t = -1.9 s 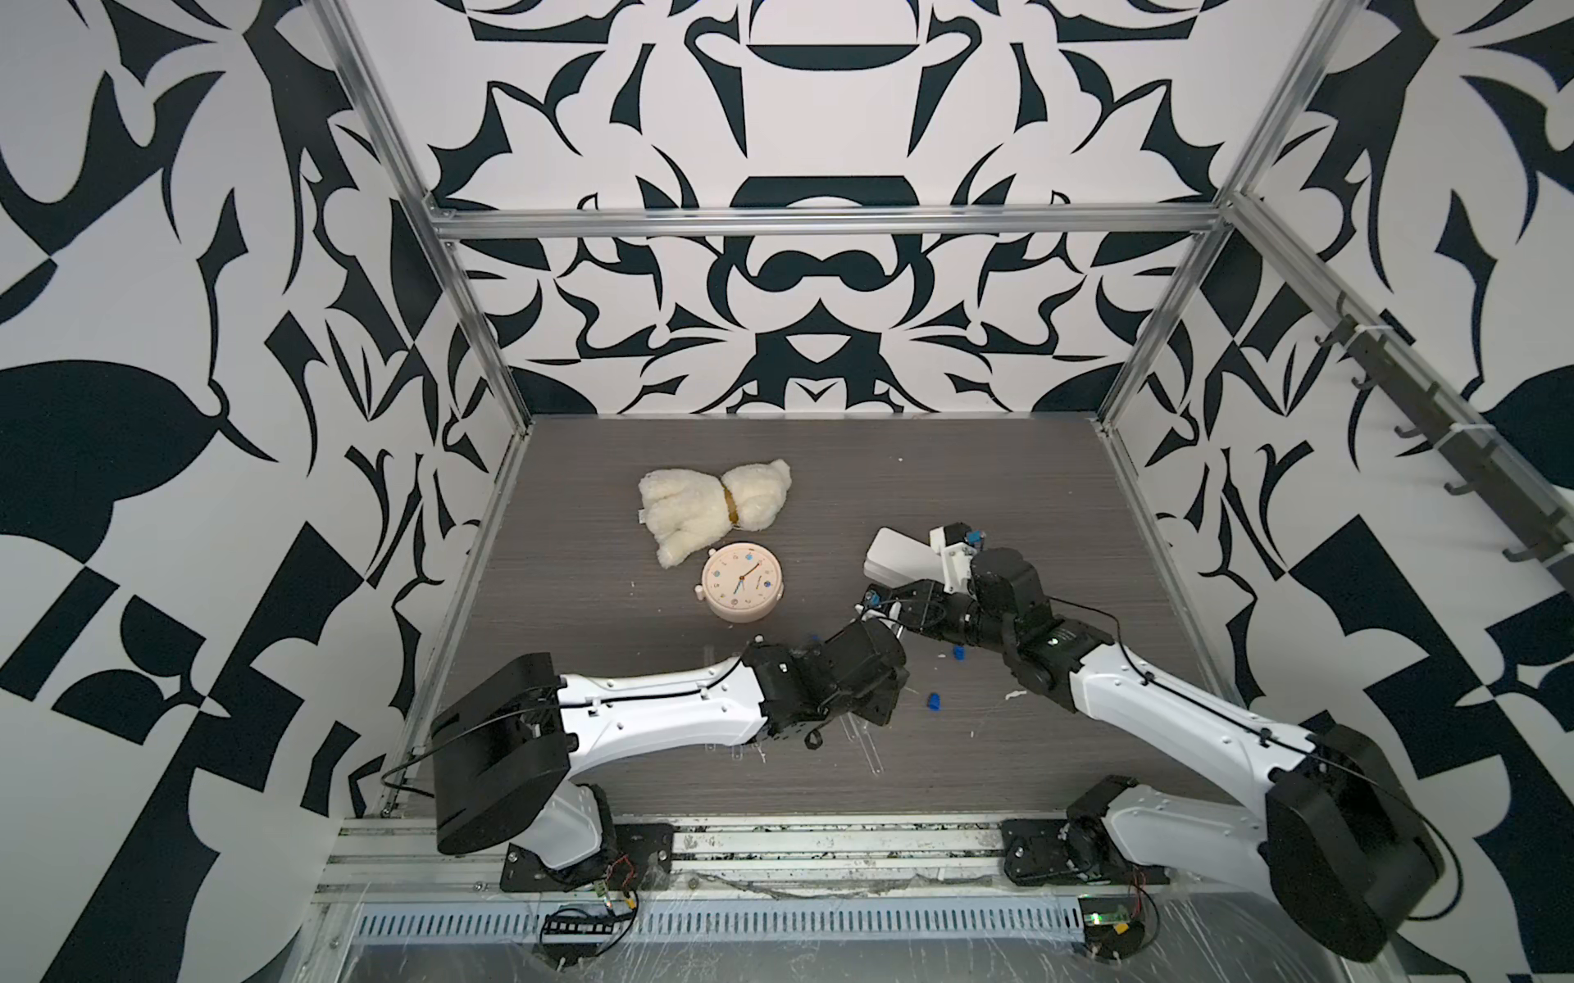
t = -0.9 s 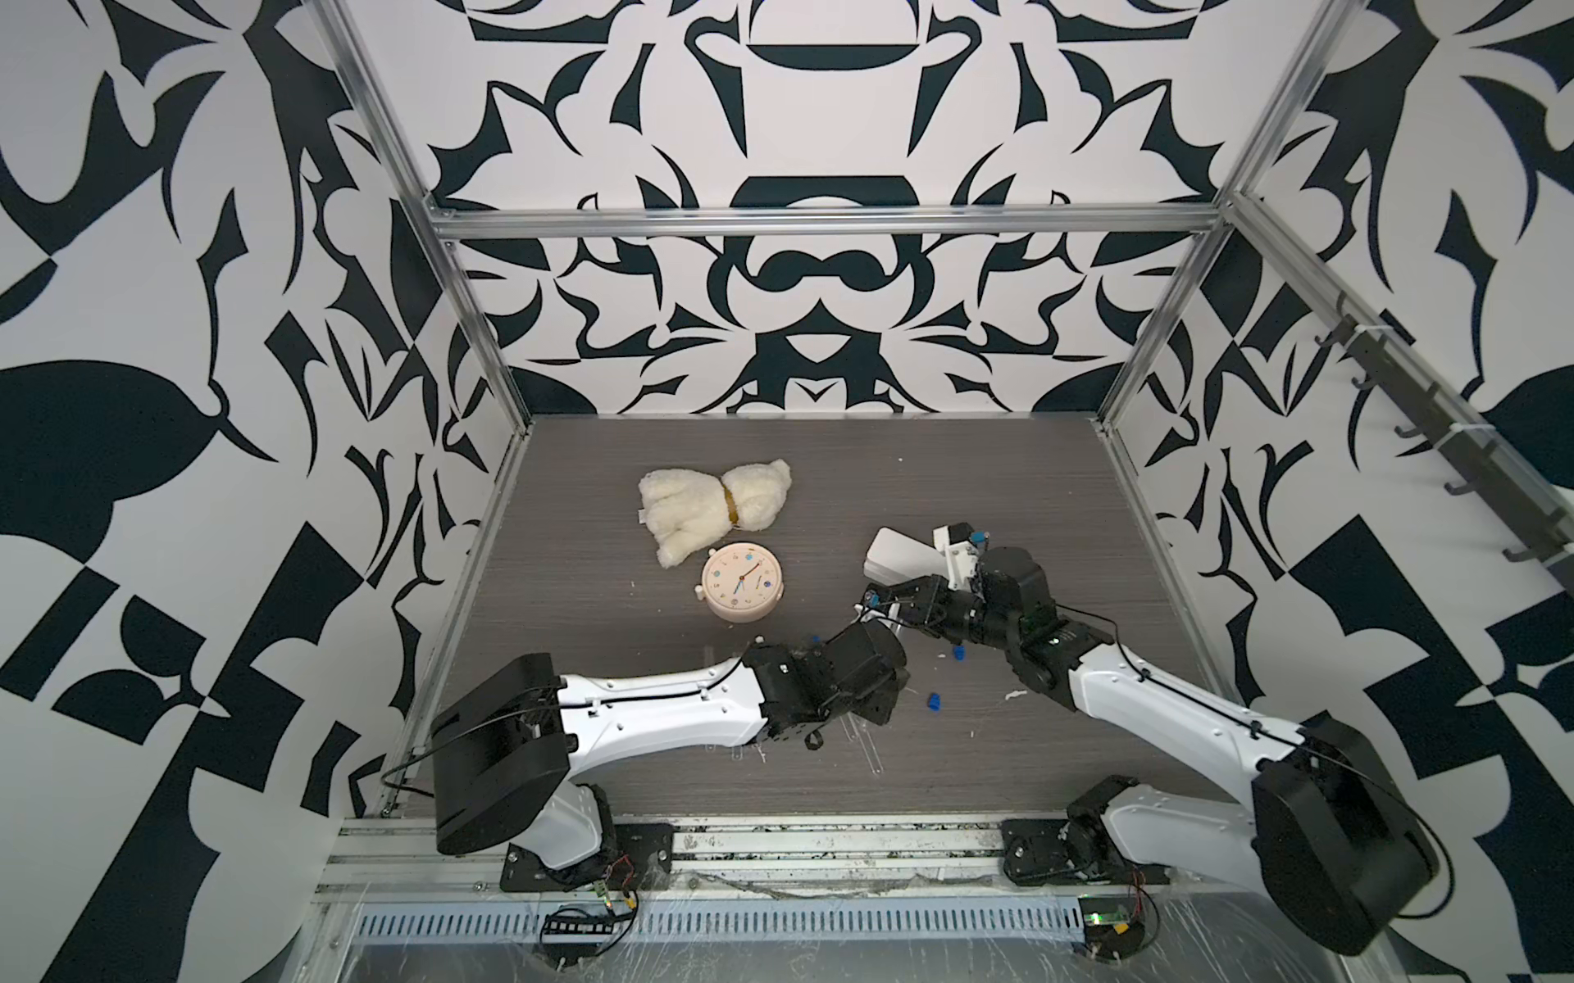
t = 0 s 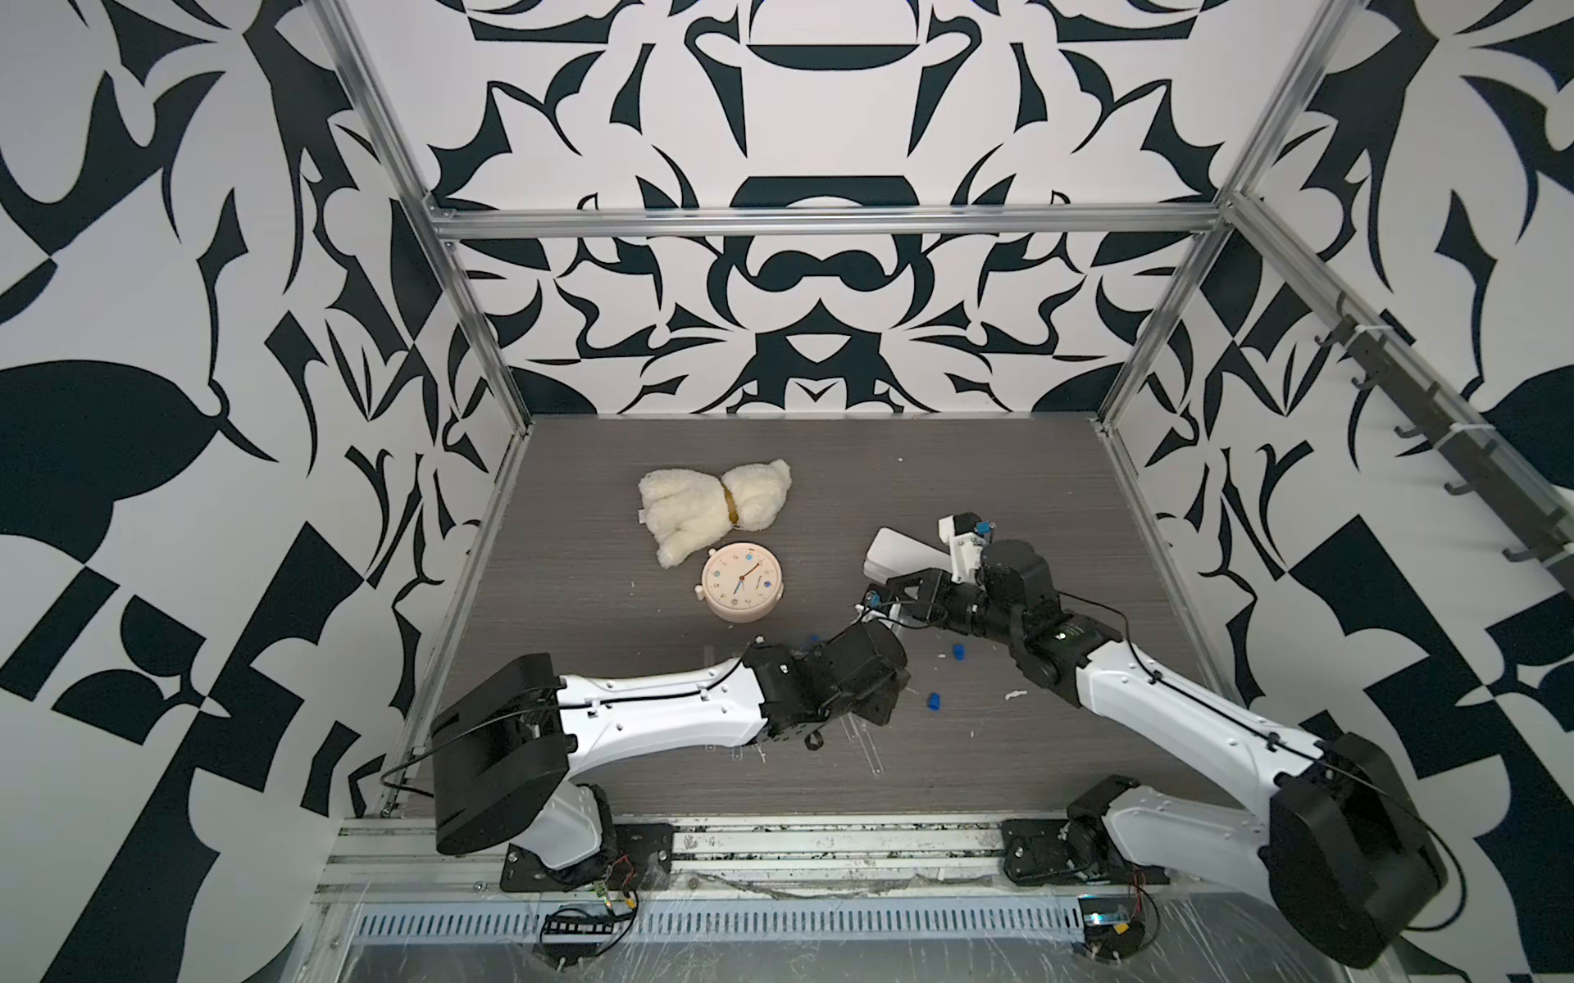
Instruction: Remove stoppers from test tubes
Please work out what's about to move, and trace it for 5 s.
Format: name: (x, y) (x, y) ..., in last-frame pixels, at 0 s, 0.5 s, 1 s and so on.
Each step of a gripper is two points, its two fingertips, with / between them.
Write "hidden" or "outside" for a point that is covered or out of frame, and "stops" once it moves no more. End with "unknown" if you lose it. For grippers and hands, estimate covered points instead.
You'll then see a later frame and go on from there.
clear test tube: (883, 671) (860, 675) (803, 693) (780, 706) stops
left gripper: (868, 708)/(878, 710) (849, 707)/(858, 709) (798, 708)/(808, 709) (777, 712)/(787, 712) (777, 715)/(787, 715) (777, 713)/(789, 713) (779, 704)/(796, 704) (798, 691)/(815, 691) (819, 694)/(836, 694) (829, 700)/(847, 700) (831, 700)/(848, 700)
right gripper: (885, 587)/(890, 597) (927, 575)/(929, 585) (977, 608)/(981, 616) (985, 640)/(990, 646) (977, 646)/(985, 651) (974, 644)/(984, 651) (976, 642)/(986, 651) (986, 589)/(991, 605) (975, 601)/(983, 618) stops

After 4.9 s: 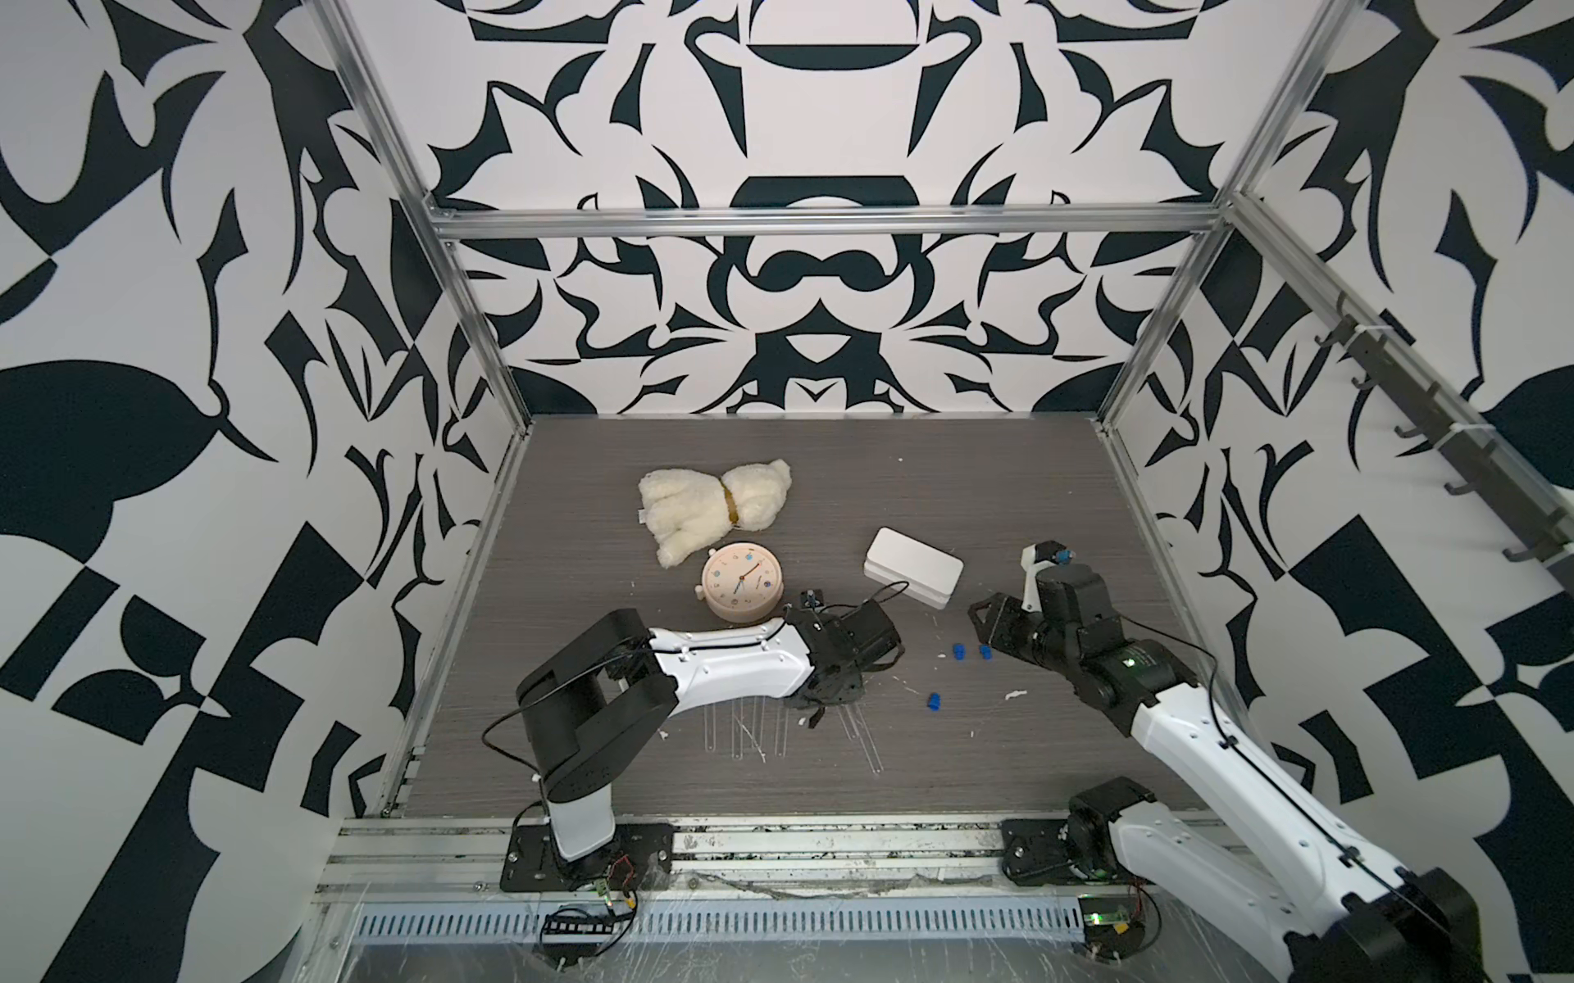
clear test tube: (846, 705) (840, 705) (833, 705) (822, 710) (815, 713) (814, 710) (829, 689) (845, 667) (885, 656) stops
left gripper: (831, 700)/(849, 700) (830, 699)/(844, 699) (829, 698)/(840, 698) (820, 702)/(830, 702) (812, 707)/(822, 707) (811, 710)/(821, 710) (823, 706)/(833, 706) (835, 703)/(845, 703) (868, 723)/(878, 725) stops
right gripper: (969, 607)/(976, 624) (968, 607)/(975, 624) (967, 607)/(974, 624) (965, 608)/(972, 626) (964, 609)/(971, 627) (963, 608)/(971, 626) (959, 601)/(966, 618) (954, 593)/(962, 610) (915, 578)/(922, 597) (900, 587)/(908, 607) (898, 597)/(905, 617)

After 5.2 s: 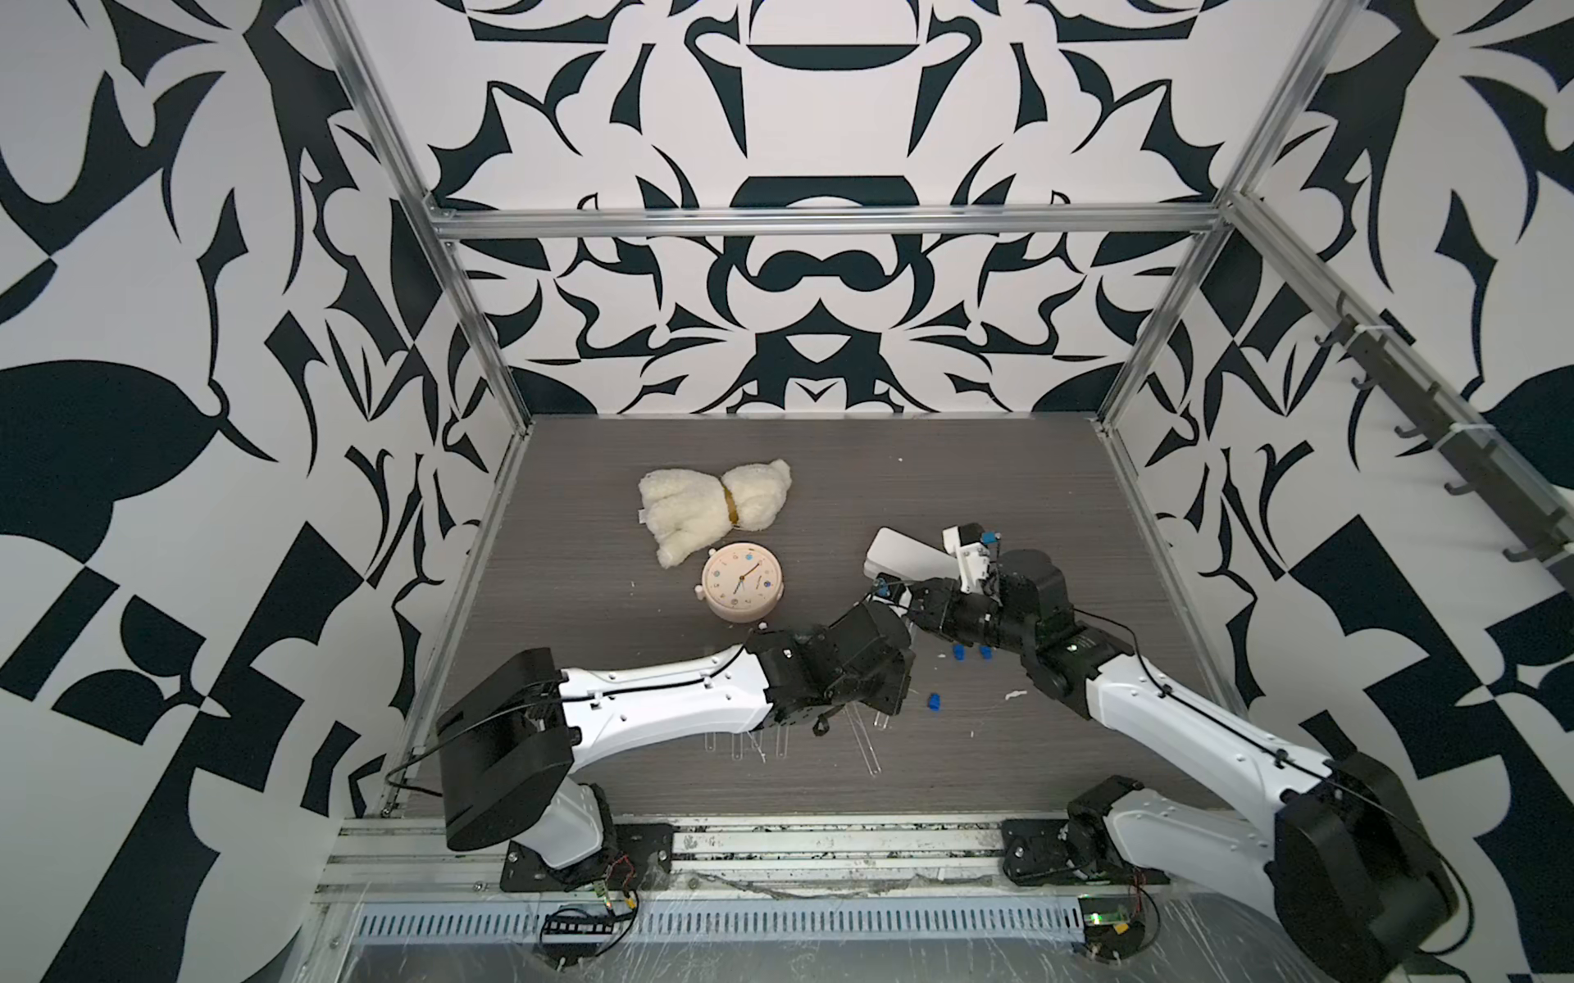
clear test tube: (890, 661) (890, 661) (890, 661) (890, 661) (890, 661) (890, 661) (890, 661) (887, 664) (880, 671) (845, 684) (809, 698)
left gripper: (876, 725)/(885, 727) (876, 727)/(885, 729) (874, 729)/(884, 731) (873, 730)/(883, 732) (873, 730)/(883, 732) (873, 730)/(883, 732) (871, 730)/(880, 732) (867, 731)/(877, 734) (858, 735)/(868, 737) (828, 731)/(838, 733) (798, 728)/(808, 728)
right gripper: (898, 600)/(905, 617) (898, 600)/(905, 615) (898, 601)/(905, 614) (898, 603)/(904, 614) (898, 605)/(903, 614) (898, 605)/(903, 614) (898, 607)/(903, 617) (896, 599)/(900, 609) (893, 580)/(895, 590) (932, 582)/(934, 592) (971, 584)/(973, 594)

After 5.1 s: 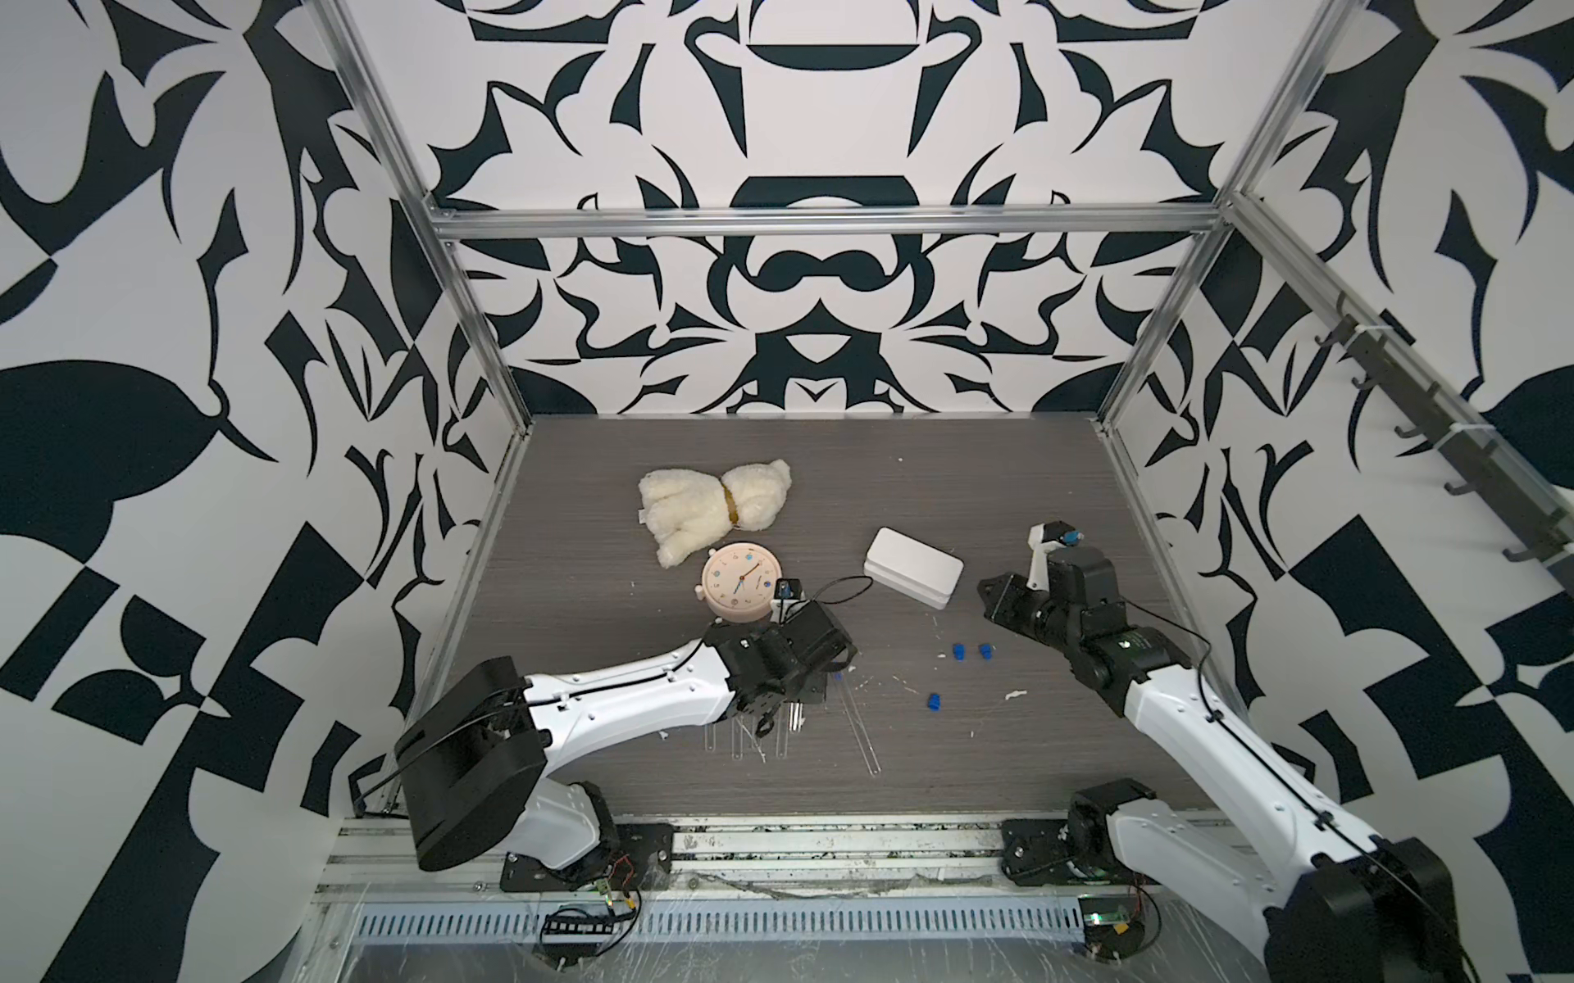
left gripper: (792, 727)/(802, 727) (798, 723)/(808, 723) (799, 721)/(809, 721) (799, 720)/(809, 720) (799, 719)/(811, 719) (798, 718)/(812, 718) (797, 718)/(814, 718) (839, 714)/(858, 714) (848, 722)/(867, 722) stops
right gripper: (979, 585)/(981, 595) (997, 612)/(1002, 619) (1005, 623)/(1011, 630) (1010, 631)/(1017, 638) (1010, 627)/(1018, 636) (1009, 622)/(1018, 633) (1008, 617)/(1018, 629) (1011, 604)/(1018, 620) stops

